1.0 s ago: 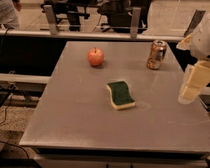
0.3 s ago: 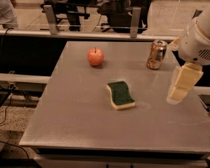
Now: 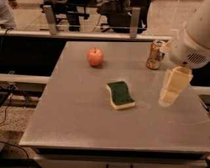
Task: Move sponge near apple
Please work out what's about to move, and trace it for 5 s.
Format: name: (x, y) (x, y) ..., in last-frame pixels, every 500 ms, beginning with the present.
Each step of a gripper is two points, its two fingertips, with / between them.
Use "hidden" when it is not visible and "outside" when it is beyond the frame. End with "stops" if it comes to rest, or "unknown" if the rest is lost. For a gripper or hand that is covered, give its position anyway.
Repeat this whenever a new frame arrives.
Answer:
green and yellow sponge: (120, 95) (120, 95) (120, 95) (120, 95) (120, 95) (120, 95) (120, 94) (117, 91) (112, 81) (108, 77) (106, 75)
robot gripper with yellow fingers: (164, 104)/(161, 50) (147, 111)/(147, 60) (136, 117)/(139, 69) (128, 118)/(133, 72) (120, 119)/(127, 76) (119, 118)/(125, 81) (118, 112)/(124, 86) (117, 104)/(121, 87) (112, 94)/(115, 78) (108, 88)/(112, 73) (108, 86)/(111, 71)

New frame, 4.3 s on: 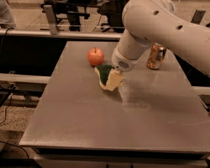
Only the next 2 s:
green and yellow sponge: (108, 77) (107, 76) (105, 74) (105, 73) (106, 75)
robot gripper with yellow fingers: (109, 89)/(112, 73) (108, 87)/(111, 72) (107, 84)/(110, 70) (107, 83)/(110, 69) (109, 85)/(111, 70)

